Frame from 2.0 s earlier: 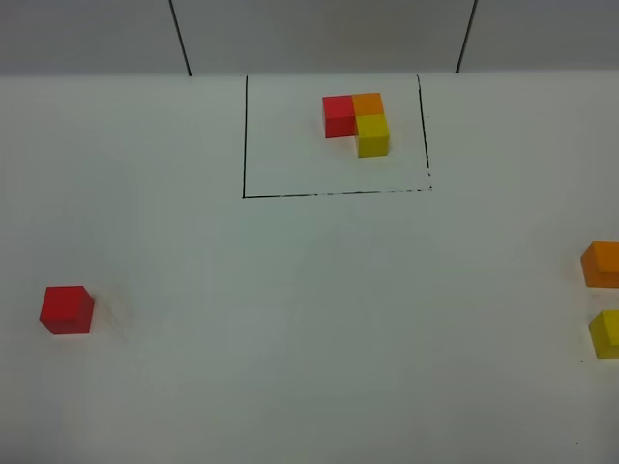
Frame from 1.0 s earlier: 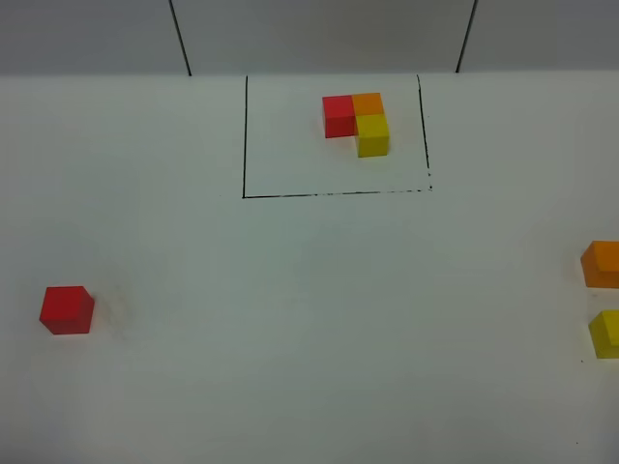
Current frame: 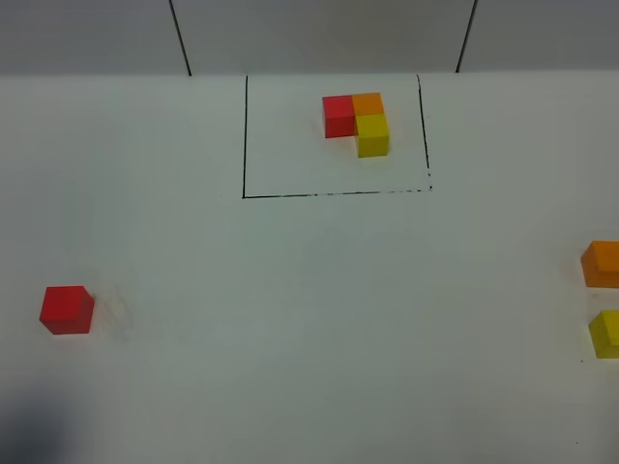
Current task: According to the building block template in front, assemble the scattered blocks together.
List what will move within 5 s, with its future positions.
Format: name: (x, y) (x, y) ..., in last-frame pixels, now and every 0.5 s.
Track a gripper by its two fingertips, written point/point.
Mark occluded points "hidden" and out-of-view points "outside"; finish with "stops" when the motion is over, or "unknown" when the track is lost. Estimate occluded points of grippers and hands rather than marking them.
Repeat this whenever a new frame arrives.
red block: (67, 310) (67, 310) (67, 310) (67, 310) (67, 310) (67, 310) (75, 296) (129, 215) (248, 195) (298, 206) (316, 223)
left gripper: outside outside (21, 334)/(35, 294) (47, 335)/(55, 294) (72, 335)/(76, 294) (98, 335)/(96, 295) (78, 325)/(86, 285) (119, 248)/(138, 208) (240, 225)/(246, 187) (283, 236)/(291, 195) (301, 252)/(307, 211)

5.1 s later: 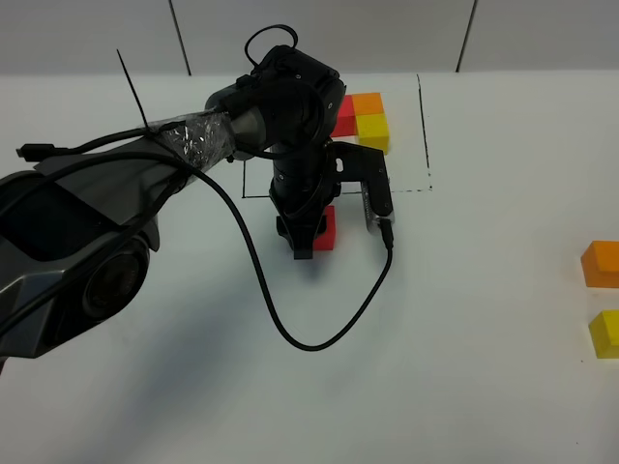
red block: (318, 227) (321, 224) (322, 224) (322, 223) (324, 221) (327, 217) stops
left gripper: (304, 256)/(309, 215) (307, 254)/(312, 213) (307, 254)/(313, 213) (307, 254)/(313, 213) (308, 255)/(315, 210) (309, 255)/(316, 207) (311, 240)/(320, 189) (263, 181)/(275, 139) (182, 120)/(195, 83) outside outside

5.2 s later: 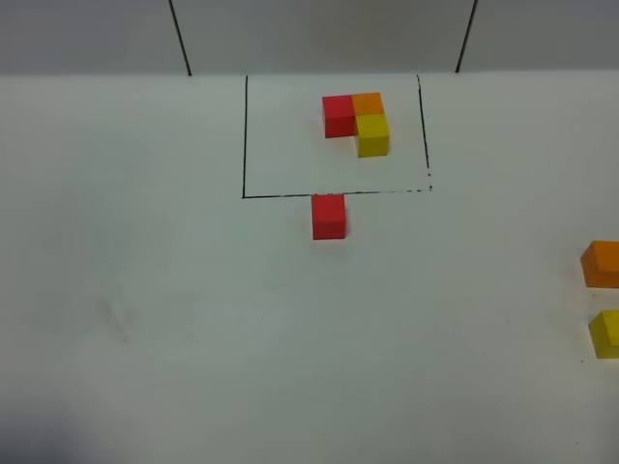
orange block: (605, 264) (605, 264) (605, 264) (605, 264) (605, 264) (605, 264) (605, 264) (605, 264) (605, 264) (605, 264) (566, 247)
right gripper: outside outside outside outside outside outside outside (576, 257)/(579, 218) (571, 270)/(573, 231) (572, 280)/(572, 242) (545, 270)/(543, 232)

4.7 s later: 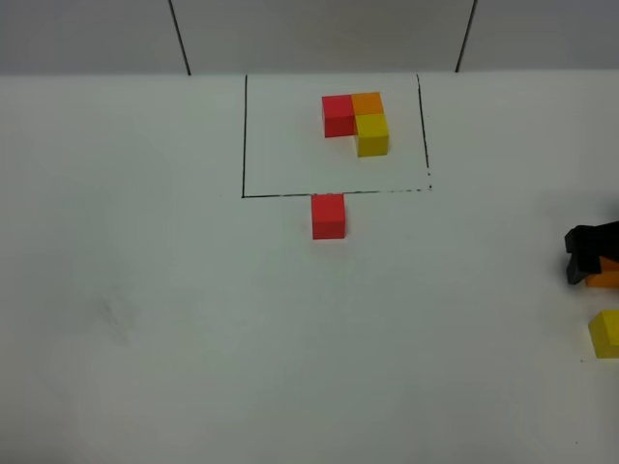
orange block: (605, 264) (543, 238) (481, 212) (409, 193) (389, 210) (374, 219) (370, 218) (368, 217) (366, 217) (364, 216) (360, 216)
right gripper: (574, 282)/(573, 246) (529, 264)/(526, 224) (484, 245)/(479, 203) (427, 227)/(418, 186) (406, 237)/(398, 198) (392, 247)/(384, 206) (389, 248)/(380, 207) (388, 248)/(378, 206) (387, 247)/(377, 206) (385, 246)/(376, 205) (381, 248)/(372, 206)

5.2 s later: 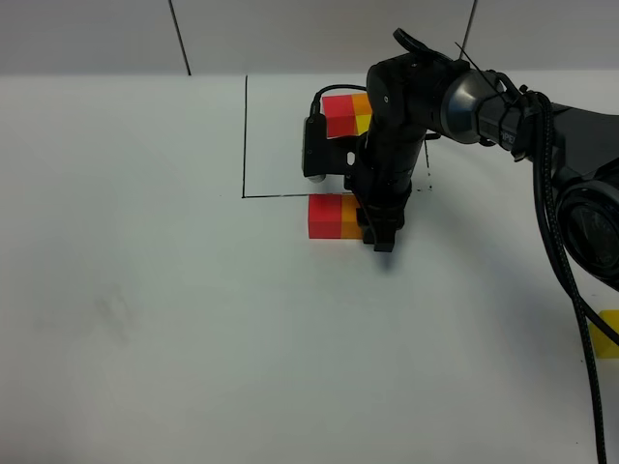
yellow block: (612, 334) (612, 334) (612, 334) (612, 334) (612, 334) (612, 334) (612, 334) (611, 333) (601, 327) (505, 280) (420, 268)
right gripper: (380, 248)/(370, 206) (381, 248)/(370, 206) (381, 247)/(370, 201) (399, 228)/(390, 187) (477, 220)/(472, 182) (584, 279)/(584, 236) (592, 337)/(591, 295) (593, 347)/(602, 317) (588, 347)/(612, 331) (481, 296)/(528, 300) (397, 285)/(443, 287)

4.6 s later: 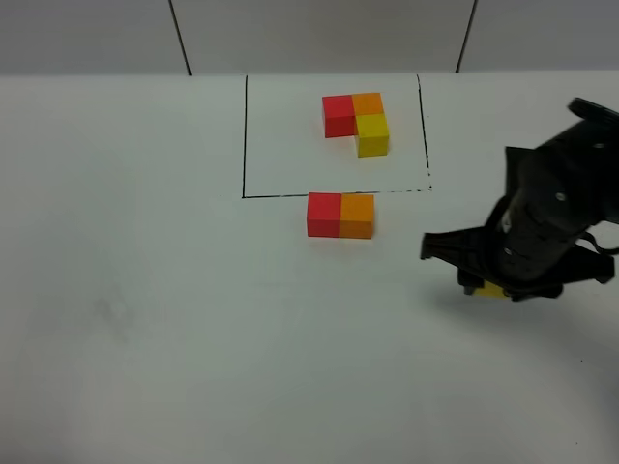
yellow block: (493, 275) (410, 267) (356, 259) (358, 251) (359, 247) stops
right gripper: (468, 290)/(517, 296) (387, 285)/(433, 286) (335, 279)/(378, 277) (337, 271)/(380, 269) (339, 266)/(380, 264) stops

